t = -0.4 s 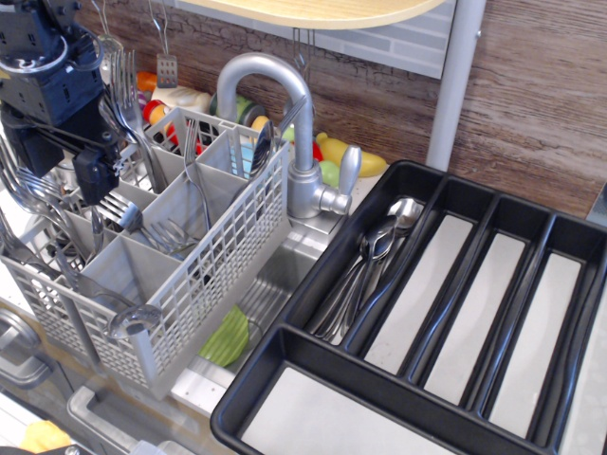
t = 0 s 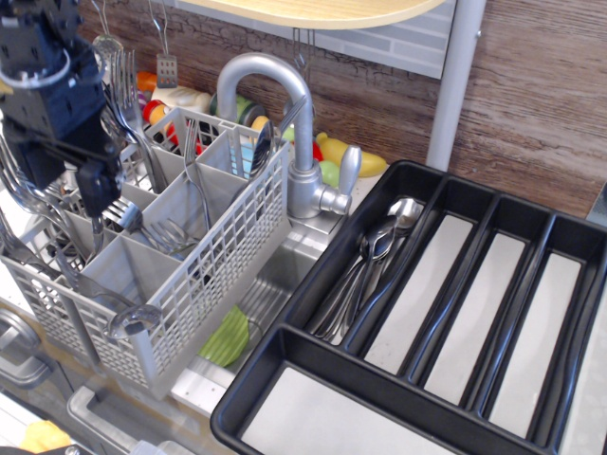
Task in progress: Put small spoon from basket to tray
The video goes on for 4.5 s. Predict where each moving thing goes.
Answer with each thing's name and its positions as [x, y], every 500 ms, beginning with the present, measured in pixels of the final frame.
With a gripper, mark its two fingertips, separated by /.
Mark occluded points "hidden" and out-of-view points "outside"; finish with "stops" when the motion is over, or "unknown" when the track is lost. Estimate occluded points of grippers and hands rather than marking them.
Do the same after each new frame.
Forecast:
small metal spoon: [94, 252] [93, 253] [93, 255] [92, 256] [61, 236] [119, 140] [202, 124] [272, 141] [298, 176] [325, 210]
black robot gripper: [43, 184]/[95, 214] [57, 201]/[96, 222] [72, 218]/[97, 230] [86, 235]/[97, 238] [77, 193]/[86, 195] [141, 73]/[151, 76] [233, 18]/[245, 21] [290, 55]/[302, 55] [306, 100]/[318, 100] [322, 146]/[334, 144]

